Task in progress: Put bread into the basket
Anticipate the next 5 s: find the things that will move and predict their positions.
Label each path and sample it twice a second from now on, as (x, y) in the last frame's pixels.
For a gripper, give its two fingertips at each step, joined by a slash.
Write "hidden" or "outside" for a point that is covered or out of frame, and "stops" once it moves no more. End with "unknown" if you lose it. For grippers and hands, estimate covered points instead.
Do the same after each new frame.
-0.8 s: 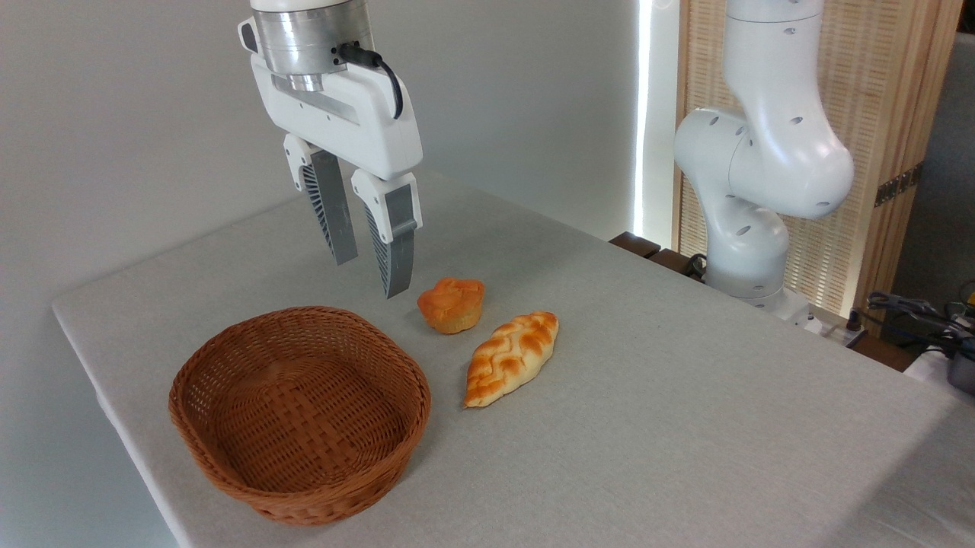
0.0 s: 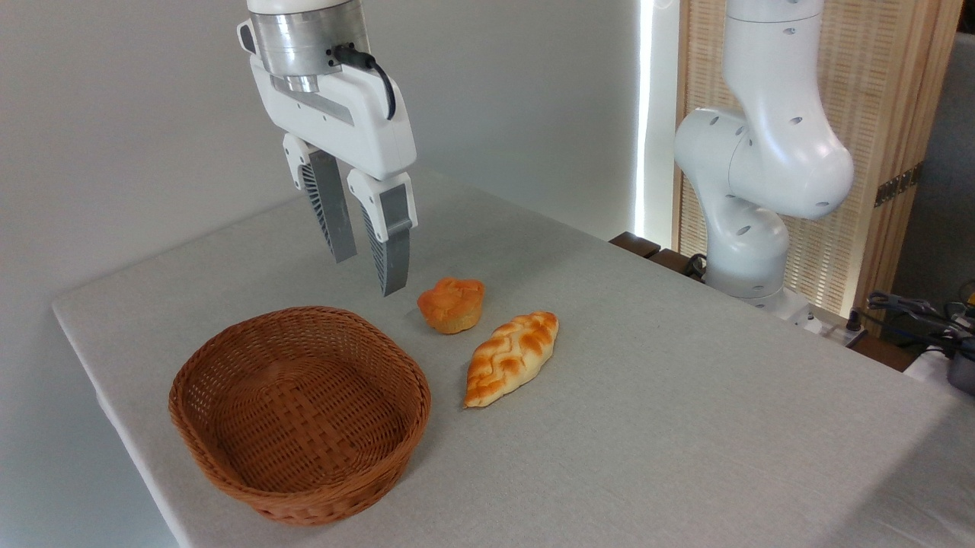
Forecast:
long braided bread loaf: (512, 358) (512, 358) (512, 358) (511, 357) (509, 355) (443, 361) (332, 372) (296, 392) (309, 419) (324, 436) (326, 437)
white gripper with grey fingers: (346, 259)/(393, 292) (396, 285)/(445, 318) (447, 312)/(497, 343) (487, 335)/(539, 366) (495, 342)/(532, 366) (440, 351)/(458, 367) (337, 363)/(345, 378) (298, 367)/(308, 390) (302, 366)/(322, 404) (298, 360)/(322, 408) (317, 280)/(367, 324)

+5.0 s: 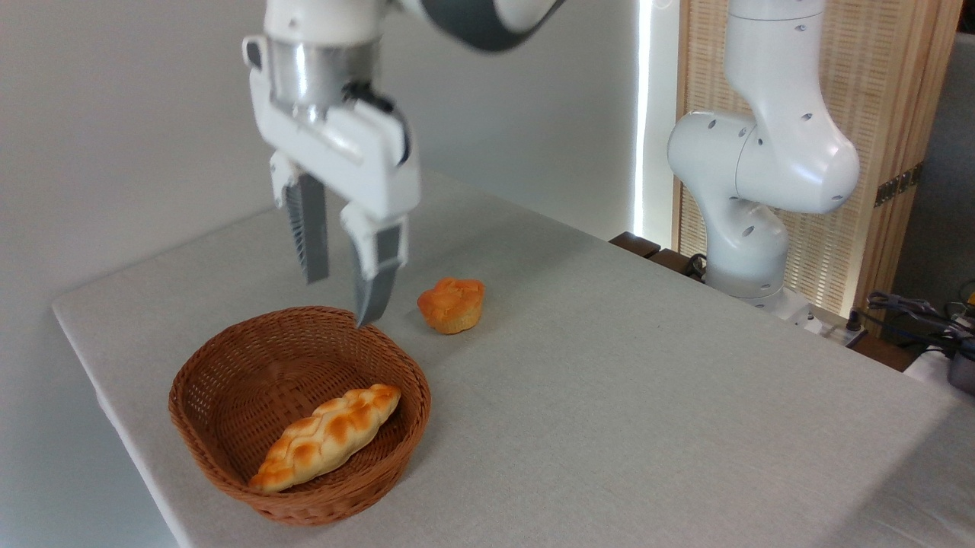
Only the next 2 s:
white gripper with grey fingers: (317, 280)/(367, 324) (379, 236)/(433, 268) (371, 242)/(425, 274) (363, 248)/(417, 281) (358, 251)/(413, 285)

